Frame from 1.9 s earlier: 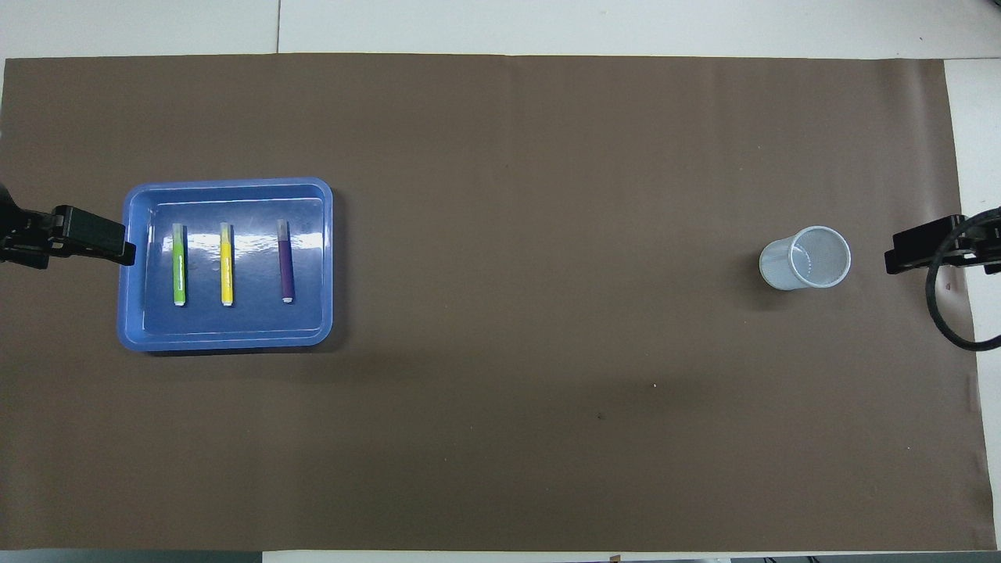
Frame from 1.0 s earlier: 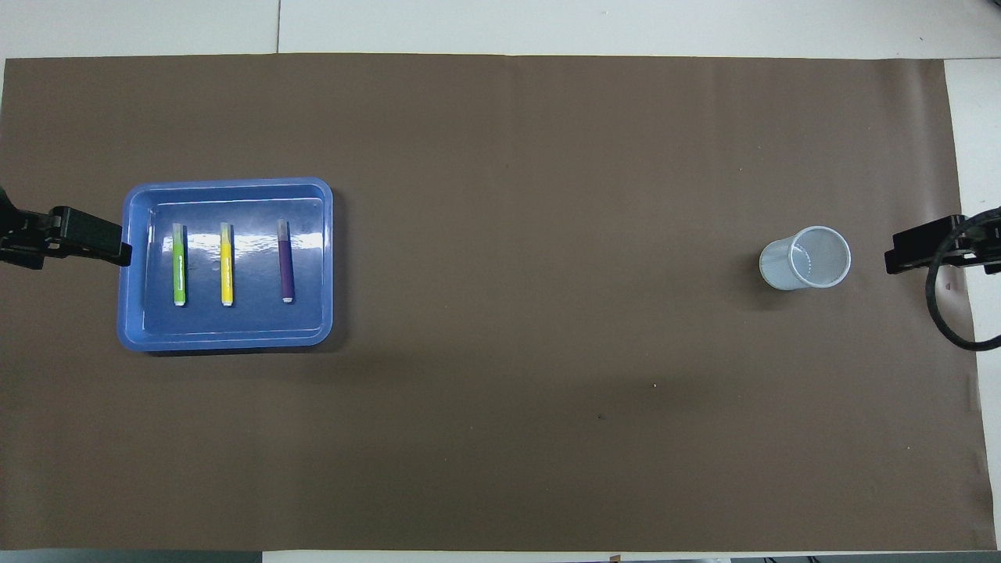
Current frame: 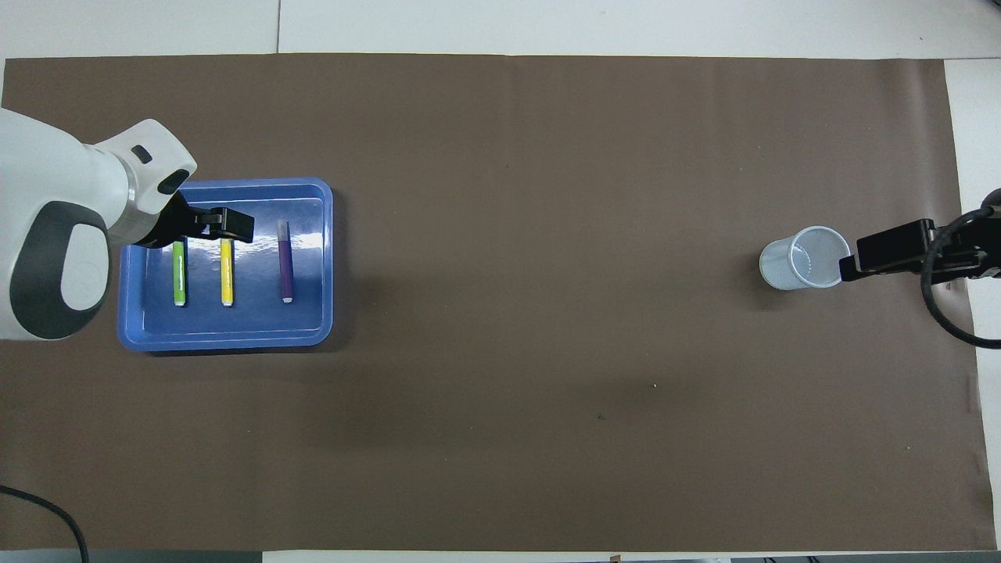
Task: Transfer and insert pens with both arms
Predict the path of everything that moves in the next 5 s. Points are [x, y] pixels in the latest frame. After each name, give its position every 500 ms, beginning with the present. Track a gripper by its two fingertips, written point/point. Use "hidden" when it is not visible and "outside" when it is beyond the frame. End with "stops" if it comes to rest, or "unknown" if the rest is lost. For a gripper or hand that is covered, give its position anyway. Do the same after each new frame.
purple pen: [285, 261] [285, 261] [281, 261] [268, 262] [260, 262] [372, 243] [474, 253] [542, 280] [544, 283] [543, 281] [552, 277]
robot's left gripper: [260, 231]/[202, 230] [293, 239]/[243, 238] [296, 242]/[268, 241] [272, 240]/[262, 241] [278, 228]/[268, 234] [378, 222]/[372, 233] [476, 234]/[472, 246] [518, 261]/[514, 273] stops
robot's right gripper: [906, 279]/[834, 274] [845, 292]/[787, 282] [812, 302]/[767, 283] [794, 311]/[752, 287] [708, 315]/[676, 285] [640, 314]/[612, 273] [586, 315]/[558, 273] [568, 309]/[543, 270] [564, 304]/[544, 271] [556, 299]/[545, 280] [553, 296]/[546, 285]

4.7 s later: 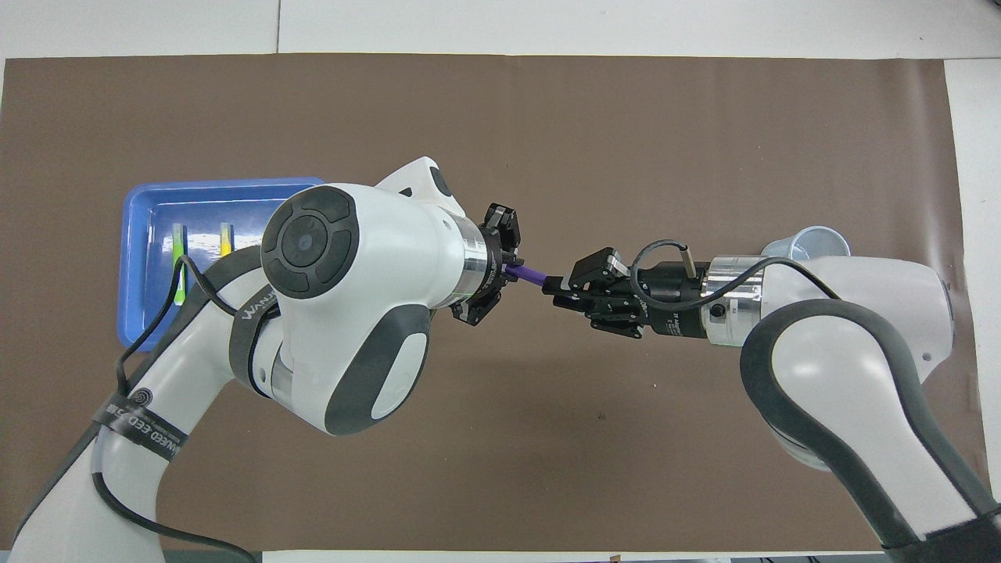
purple pen: [543, 280] [559, 275] [575, 269] [701, 260] [833, 250] [842, 258] [834, 263] [816, 261] hidden hidden hidden
yellow pen: [227, 264] hidden hidden hidden [227, 264] [227, 264] [228, 264] [266, 256] [360, 252] [470, 256] [571, 261]
robot's left gripper: [515, 259]/[511, 271] [515, 259]/[511, 271] [473, 224]/[442, 267] [355, 225]/[302, 248] [275, 249]/[222, 249] [255, 249]/[213, 249] [233, 247]/[224, 247] [244, 233]/[235, 237] [355, 234]/[348, 242] [473, 239]/[468, 250] [549, 240]/[547, 253]
robot's right gripper: [553, 296]/[546, 285] [553, 296]/[546, 285] [592, 286]/[583, 278] [776, 280]/[760, 278] [879, 253]/[862, 259] [883, 258]/[868, 264] [862, 268]/[848, 273] [879, 255]/[824, 273] [787, 255]/[747, 248] [698, 256]/[670, 220] [662, 271]/[638, 234]

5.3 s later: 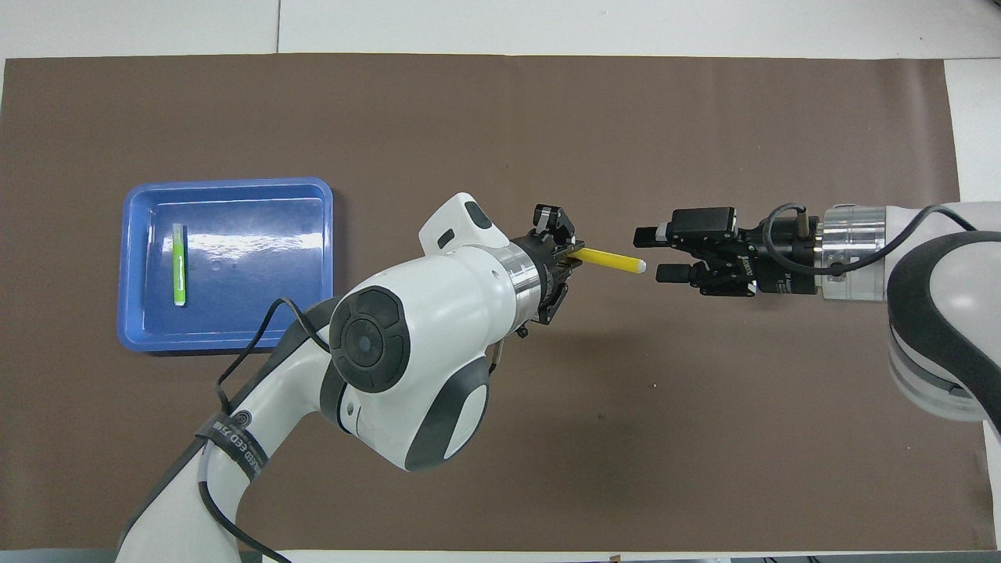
yellow pen: [601, 258] [613, 258] [613, 256] [613, 255] [613, 251] [688, 244] [806, 230] [841, 238] [834, 252] [809, 266] [810, 267]
green pen: [178, 264] [178, 264] [178, 264] [178, 264] [178, 264] [178, 264] hidden [178, 264] [179, 264] [183, 266] [201, 252]
robot's left gripper: [576, 241]/[574, 254] [587, 242]/[586, 254] [588, 240]/[587, 252] [587, 239]/[586, 251] [574, 221]/[569, 255] [472, 205]/[433, 254] [318, 209]/[267, 232] [215, 250]/[159, 253] [204, 266]/[165, 267] [189, 269]/[179, 269] [232, 251]/[222, 256]
robot's right gripper: [657, 272]/[636, 238] [639, 267]/[623, 245] [636, 268]/[621, 246] [629, 261]/[623, 254] [630, 258]/[625, 251] [748, 235]/[737, 233] [878, 219]/[866, 227] [861, 234]/[851, 243] [864, 247]/[853, 257] [869, 237]/[822, 274] [783, 243]/[739, 242]

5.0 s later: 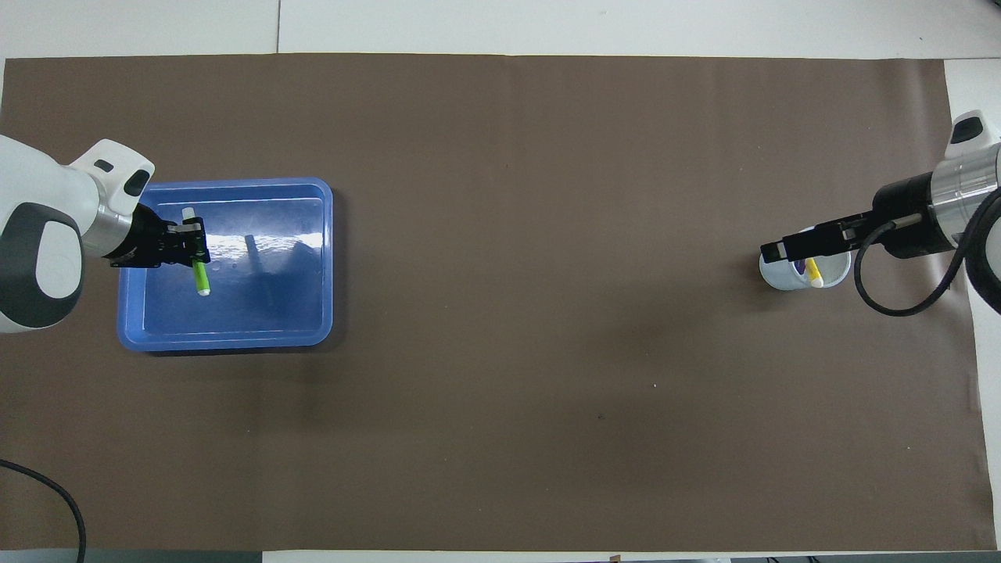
green pen: [197, 252] [292, 257] [483, 251] [572, 245] [595, 247] stops
robot's left gripper: [226, 251]/[216, 255] [372, 249]/[366, 258] [490, 240]/[488, 252] [573, 231]/[574, 244] [593, 236]/[593, 249] stops
robot's right gripper: [788, 243]/[744, 244] [704, 235]/[674, 202] [689, 258]/[671, 219] [666, 269]/[653, 241] [656, 262]/[647, 232] [639, 268]/[629, 241] [637, 261]/[630, 243] [624, 259]/[616, 243] [627, 255]/[620, 240] stops

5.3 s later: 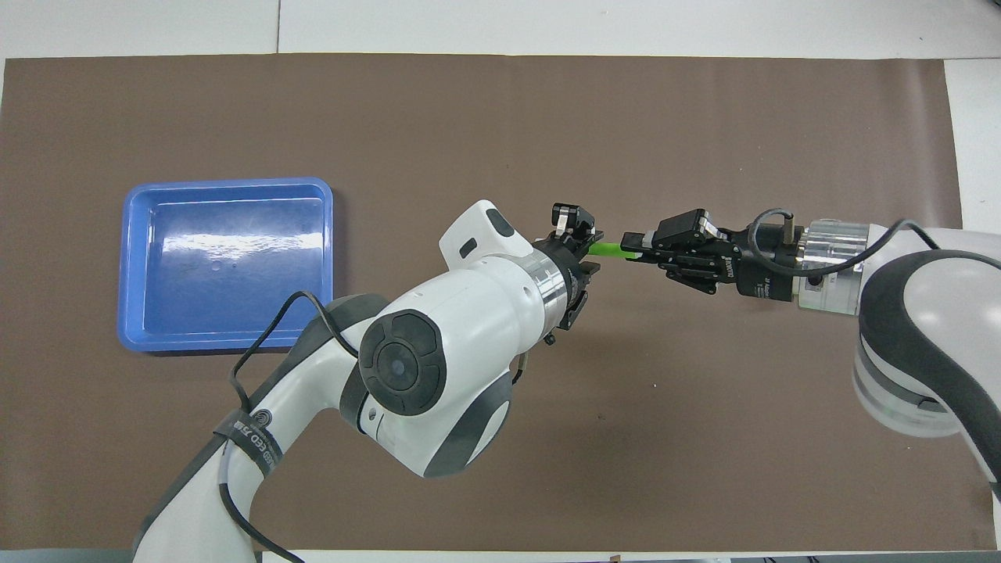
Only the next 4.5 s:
green pen: [599, 249] [662, 252] [825, 255] [845, 234] [830, 242] [825, 257] [819, 263] [807, 271] stops
robot's left gripper: [595, 233]/[594, 258] [541, 225]/[510, 282] [423, 232]/[374, 265] [279, 259]/[224, 275] [161, 275]/[96, 284] [100, 245]/[21, 252] [99, 242]/[13, 243] [115, 248]/[30, 246] [107, 261]/[23, 261] [109, 266]/[25, 265]
robot's right gripper: [626, 250]/[623, 242] [706, 259]/[699, 255] [875, 224]/[865, 232] [863, 212]/[854, 221] [843, 228]/[834, 235] [850, 239]/[841, 246] [851, 245]/[842, 252] [871, 228]/[834, 256] [926, 214]/[862, 245] [971, 233]/[895, 257]

